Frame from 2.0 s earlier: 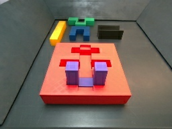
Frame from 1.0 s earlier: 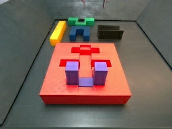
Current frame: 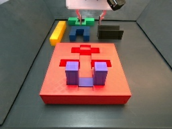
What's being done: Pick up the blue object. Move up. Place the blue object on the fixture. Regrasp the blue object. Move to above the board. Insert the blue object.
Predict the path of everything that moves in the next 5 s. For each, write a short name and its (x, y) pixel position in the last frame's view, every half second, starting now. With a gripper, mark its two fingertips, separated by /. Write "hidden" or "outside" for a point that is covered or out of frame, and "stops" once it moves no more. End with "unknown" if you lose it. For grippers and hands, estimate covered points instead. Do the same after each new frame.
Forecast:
gripper: (99, 24)/(81, 24) (97, 27)/(80, 27) (95, 30)/(78, 30) (92, 33)/(75, 32) (90, 35)/(74, 34) (92, 34)/(76, 33) (95, 34)/(78, 33) (94, 36)/(78, 35) (92, 37)/(76, 35) (92, 38)/(76, 36) (91, 38)/(76, 36)

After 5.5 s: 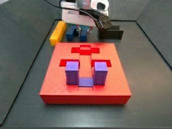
blue U-shaped block: (77, 33) (78, 33) (78, 33) (77, 31) (79, 23) (87, 17) (95, 12) (99, 11) (102, 11) (107, 13) (111, 16)
gripper: (87, 37)/(80, 36) (88, 37)/(81, 36) (88, 37)/(81, 36) (87, 37)/(80, 36) (88, 27)/(80, 26) (98, 18)/(91, 18) (108, 11)/(100, 12) (110, 12)/(102, 13) (114, 10)/(105, 10) (120, 8)/(112, 9) (123, 11)/(115, 12)

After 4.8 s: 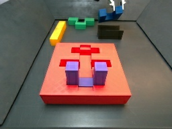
blue U-shaped block: (110, 15) (111, 18) (112, 19) (113, 20) (112, 26) (112, 28) stops
gripper: (122, 9)/(114, 11) (124, 13)/(116, 14) (124, 15)/(116, 14) (126, 17)/(118, 17) (125, 23)/(117, 23) (130, 23)/(112, 23) (134, 12)/(115, 12) (136, 18)/(117, 15) (140, 23)/(120, 20) (147, 26)/(125, 22) (160, 22)/(133, 21)

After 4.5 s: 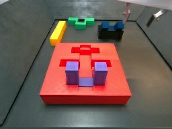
gripper: (147, 26)/(125, 22) (160, 22)/(133, 21) (168, 17)/(140, 21) (161, 15)/(136, 16) (157, 17)/(133, 18) (154, 10)/(130, 12) (144, 11)/(124, 14) (137, 18)/(119, 17) (132, 22)/(115, 20) (131, 26)/(114, 23) (130, 27)/(113, 24)

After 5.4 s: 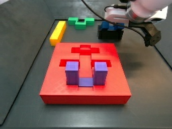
blue U-shaped block: (112, 28) (112, 28) (112, 28) (113, 26) (113, 26) (114, 23) hidden hidden hidden hidden hidden
gripper: (131, 26)/(114, 25) (130, 27)/(113, 26) (130, 27)/(113, 26) (125, 26)/(117, 26) (125, 26)/(117, 25) (125, 24)/(117, 24) (130, 4)/(121, 3) outside outside outside outside

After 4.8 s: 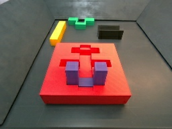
blue U-shaped block: hidden hidden hidden (99, 4) (100, 19) (101, 28) (100, 31) (92, 34) (86, 33) (86, 33) (85, 36)
gripper: outside outside outside outside (116, 11)/(104, 11) (120, 20)/(108, 21) (116, 24)/(105, 24) (110, 28)/(98, 28) (99, 26)/(88, 26) (101, 25)/(89, 25) (102, 29)/(91, 30)

